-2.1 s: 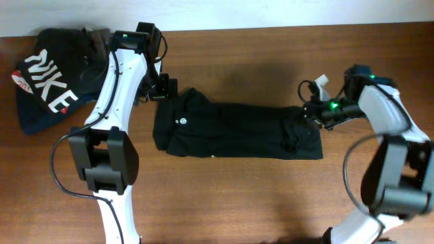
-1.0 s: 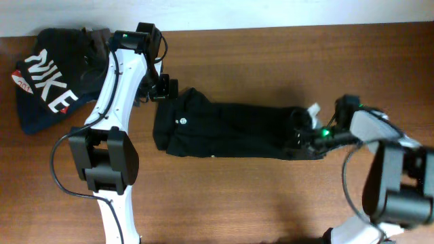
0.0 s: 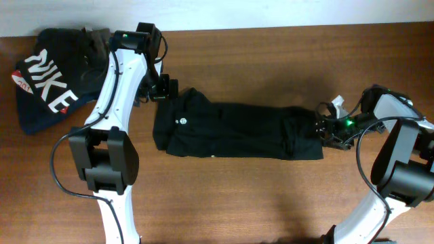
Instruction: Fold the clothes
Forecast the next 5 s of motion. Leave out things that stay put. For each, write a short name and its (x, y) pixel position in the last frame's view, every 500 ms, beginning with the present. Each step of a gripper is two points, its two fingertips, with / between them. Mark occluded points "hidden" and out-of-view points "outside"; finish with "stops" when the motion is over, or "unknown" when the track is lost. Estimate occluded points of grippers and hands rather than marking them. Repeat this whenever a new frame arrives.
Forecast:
black shirt: (235, 129) (229, 128) (230, 129) (255, 129) (256, 129) (249, 129) (247, 129) (247, 129) (247, 129) (245, 130) (243, 131)
robot's right gripper: (305, 136)/(321, 144) (296, 137)/(304, 142) (302, 143)/(303, 143) (336, 135)/(338, 136) (311, 134)/(315, 134) (288, 135)/(299, 135) (252, 138)/(271, 137) (266, 108)/(281, 111) (273, 104)/(279, 109) (259, 119)/(264, 125) (265, 124)/(272, 128)

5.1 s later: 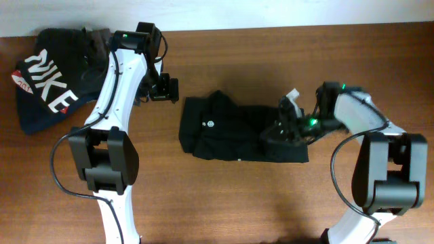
robot's left gripper: (141, 104)/(173, 101) (141, 104)/(173, 101) (141, 103)/(173, 100) (141, 103)/(173, 101) (158, 117)/(187, 114) (173, 126)/(194, 119) (180, 131)/(198, 124) (199, 131)/(218, 127) (195, 130)/(214, 125) (199, 126)/(219, 119) (207, 125)/(225, 121)
robot's right gripper: (262, 136)/(268, 139) (259, 148)/(266, 155) (264, 106)/(273, 108) (258, 119)/(265, 125) (271, 104)/(288, 105) (273, 119)/(293, 119) stops

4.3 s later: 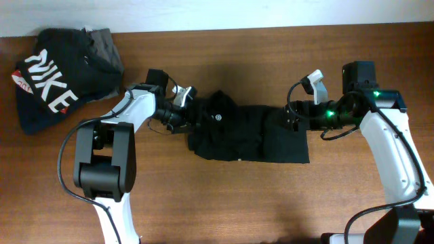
black shirt: (247, 131) (239, 131) (230, 131) (220, 130) (203, 124) (217, 126) (227, 129) stops
robot's left gripper: (196, 129)/(215, 123) (203, 125)/(222, 120) (213, 127)/(214, 127) (174, 122)/(175, 122) (171, 107)/(173, 107) (195, 101)/(197, 102) (215, 104)/(217, 104) (222, 108)/(225, 109) (225, 118)/(234, 122) (231, 118)/(249, 125) (205, 80)/(236, 88)
robot's right gripper: (273, 119)/(293, 120) (273, 120)/(293, 120) (273, 120)/(293, 121) (275, 125)/(296, 125) (278, 126)/(303, 127) (274, 138)/(298, 144) (261, 137)/(286, 143) (273, 134)/(297, 144) (273, 135)/(297, 145) (273, 135)/(297, 145) (267, 129)/(287, 139)

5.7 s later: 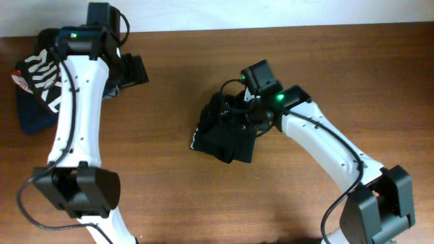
robot's left gripper: (105, 91)/(139, 80) (122, 96)/(155, 87) stops
robot's right gripper: (221, 114)/(248, 121) (226, 116)/(252, 125) (251, 113)/(276, 121) (228, 93)/(253, 102) (221, 112)/(246, 120) (238, 122)/(248, 124) (268, 130)/(268, 130) (259, 125)/(278, 129) (245, 126)/(276, 132) (244, 102)/(279, 111) (230, 123)/(251, 127)

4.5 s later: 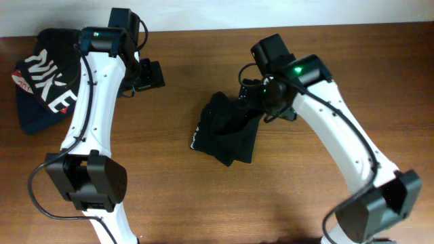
black shirt: (226, 129) (227, 129) (228, 130) (232, 131) (235, 132) (237, 132) (237, 132) (238, 134) (242, 134) stops
robot's right gripper: (243, 102)/(277, 111) (231, 123)/(251, 127) (246, 131)/(250, 132) (270, 135)/(278, 136) (266, 121)/(275, 122) (225, 117)/(225, 117) (228, 132)/(229, 132) (243, 139)/(245, 139) (259, 133)/(260, 133) (242, 141)/(243, 141) (240, 157)/(243, 158)

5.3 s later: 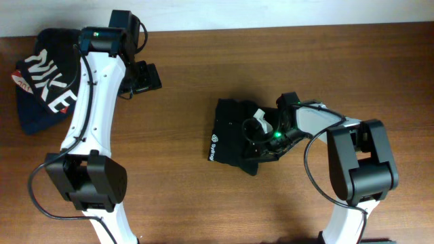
robot's left gripper: (117, 98)/(151, 88) (117, 98)/(151, 88) (117, 97)/(151, 87) (117, 97)/(151, 87) (117, 97)/(151, 87) (117, 98)/(151, 87) (117, 98)/(151, 88) (146, 104)/(177, 99) (191, 128)/(209, 124) (211, 129)/(229, 127) (213, 129)/(230, 126)
robot's right gripper: (244, 157)/(247, 158) (242, 131)/(244, 131) (232, 101)/(234, 100) (222, 118)/(224, 119) (219, 103)/(222, 104) (219, 125)/(222, 126) (214, 142)/(218, 144) (243, 93)/(259, 104) (281, 105)/(296, 118) (283, 109)/(300, 121) (284, 112)/(302, 123)

